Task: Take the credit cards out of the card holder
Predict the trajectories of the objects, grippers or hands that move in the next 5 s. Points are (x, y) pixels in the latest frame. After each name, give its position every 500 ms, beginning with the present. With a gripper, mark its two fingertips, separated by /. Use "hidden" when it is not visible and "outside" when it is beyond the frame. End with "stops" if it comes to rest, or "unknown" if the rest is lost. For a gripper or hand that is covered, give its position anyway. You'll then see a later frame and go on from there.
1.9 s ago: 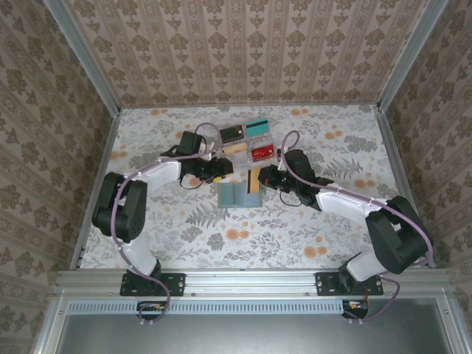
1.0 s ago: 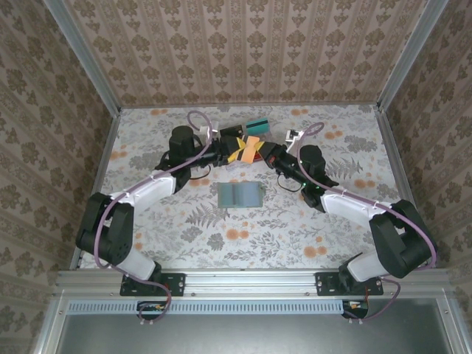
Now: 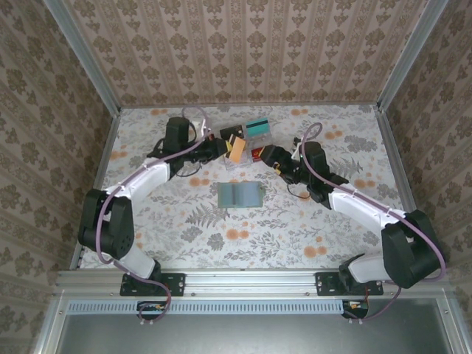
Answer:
robot's left gripper: (231, 148)/(231, 148) (231, 139)/(231, 139) (237, 139)/(237, 139) (235, 148)/(235, 148) (234, 144)/(234, 144) (233, 147)/(233, 148) (231, 141)/(233, 147) (206, 120)/(221, 132) (156, 152)/(182, 148) (165, 167)/(186, 156) (199, 179)/(208, 173)
robot's right gripper: (261, 154)/(274, 165) (274, 156)/(289, 169) (275, 163)/(291, 176) (276, 165)/(292, 178) (277, 164)/(292, 178) (276, 164)/(292, 178) (276, 165)/(291, 178) (257, 171)/(277, 180) (227, 193)/(244, 193) (236, 196)/(250, 195) (241, 196)/(251, 196)

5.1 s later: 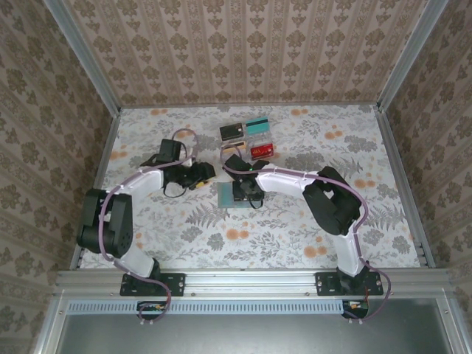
robot's left gripper: (206, 181)/(215, 175) (221, 188)/(228, 184) (222, 191)/(229, 188) (226, 190)/(231, 188) (232, 189)/(237, 187) (249, 187)/(258, 183) (232, 181)/(241, 176) (219, 186)/(224, 183) (222, 192)/(226, 190) stops
robot's right gripper: (241, 196)/(251, 196) (241, 196)/(251, 196) (241, 196)/(251, 196) (242, 196)/(251, 196) (249, 193)/(261, 194) (262, 184)/(275, 186) (251, 183)/(263, 184) (239, 186)/(245, 188) (239, 190)/(243, 191) stops

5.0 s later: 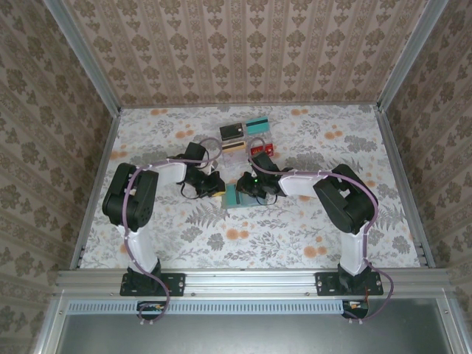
teal credit card: (233, 195) (233, 195) (235, 195) (236, 195) (235, 195) (235, 195) (235, 195) (244, 193) (258, 184) (251, 163) (250, 157)
robot's left gripper: (223, 193)/(225, 193) (224, 193)/(224, 193) (223, 193)/(225, 193) (223, 193)/(225, 193) (223, 193)/(225, 193) (223, 188)/(227, 187) (227, 195)/(229, 194) (228, 195)/(229, 194) (227, 185)/(235, 182) (236, 173)/(247, 166) (246, 165)/(249, 161)
robot's right gripper: (238, 189)/(242, 190) (239, 190)/(241, 191) (242, 191)/(243, 191) (243, 190)/(247, 193) (241, 191)/(244, 193) (242, 191)/(243, 191) (243, 190)/(243, 190) (250, 187)/(251, 187) (264, 179)/(264, 179) (260, 159)/(260, 160) (258, 152)/(258, 153)

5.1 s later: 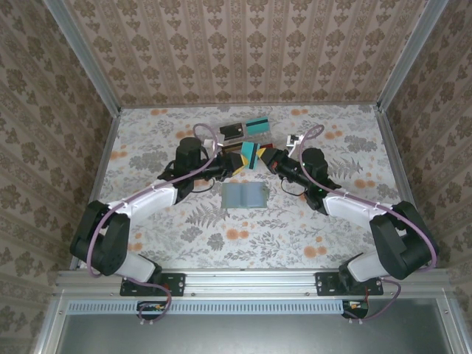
teal credit card: (250, 156) (245, 158) (239, 147) (249, 130) (251, 125) (254, 120) stops
robot's left gripper: (246, 164)/(248, 162) (241, 170)/(242, 170) (234, 151)/(234, 151) (247, 135)/(247, 135) (249, 120)/(249, 120) (249, 121)/(249, 121) (248, 126)/(248, 126) (247, 126)/(247, 128) (247, 122)/(248, 124) (247, 122)/(249, 127) (243, 112)/(250, 125)
robot's right gripper: (258, 152)/(258, 152) (260, 161)/(270, 171) (279, 169)/(299, 180) (285, 172)/(306, 182) (280, 176)/(300, 187) (273, 172)/(292, 184) stops

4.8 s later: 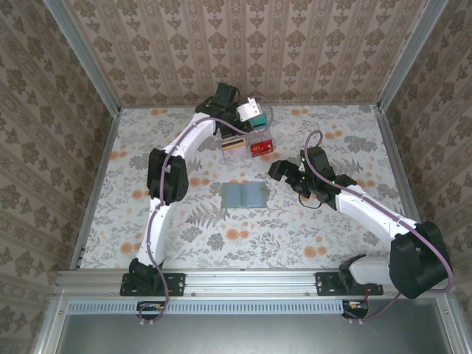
robot's left gripper: (247, 119)/(250, 127) (219, 100)/(237, 117) (175, 153)/(201, 153) (190, 171)/(207, 167) (214, 188)/(221, 185) (225, 192)/(230, 189) (231, 195)/(235, 193) (237, 192)/(241, 190) (252, 189)/(258, 185) (222, 182)/(229, 177) (220, 189)/(226, 184)
robot's right gripper: (271, 172)/(291, 184) (255, 176)/(278, 183) (237, 194)/(254, 195) (240, 197)/(254, 196) (244, 197)/(255, 196) (246, 197)/(255, 196) (249, 196)/(255, 196) (251, 193)/(259, 194) (265, 179)/(277, 183) (239, 184)/(254, 186) (239, 198)/(252, 196)

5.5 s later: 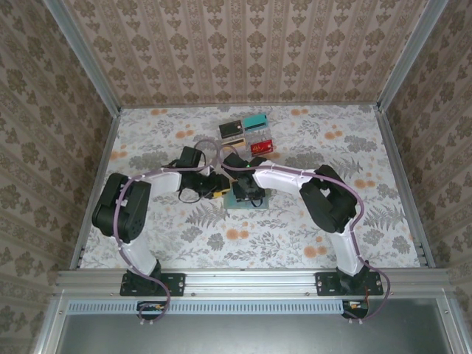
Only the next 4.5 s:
robot's left gripper: (225, 192)/(231, 189) (231, 194)/(237, 191) (234, 196)/(239, 193) (239, 194)/(244, 191) (228, 187)/(233, 184) (230, 193)/(235, 190) (232, 197)/(239, 194) (231, 197)/(237, 194) (233, 191)/(239, 188) (241, 187)/(245, 185)
robot's right gripper: (244, 197)/(252, 196) (246, 196)/(252, 196) (249, 195)/(254, 195) (249, 186)/(257, 187) (243, 196)/(252, 197) (247, 198)/(253, 198) (249, 198)/(253, 198) (250, 197)/(253, 198) (249, 197)/(252, 197) (250, 194)/(258, 195)

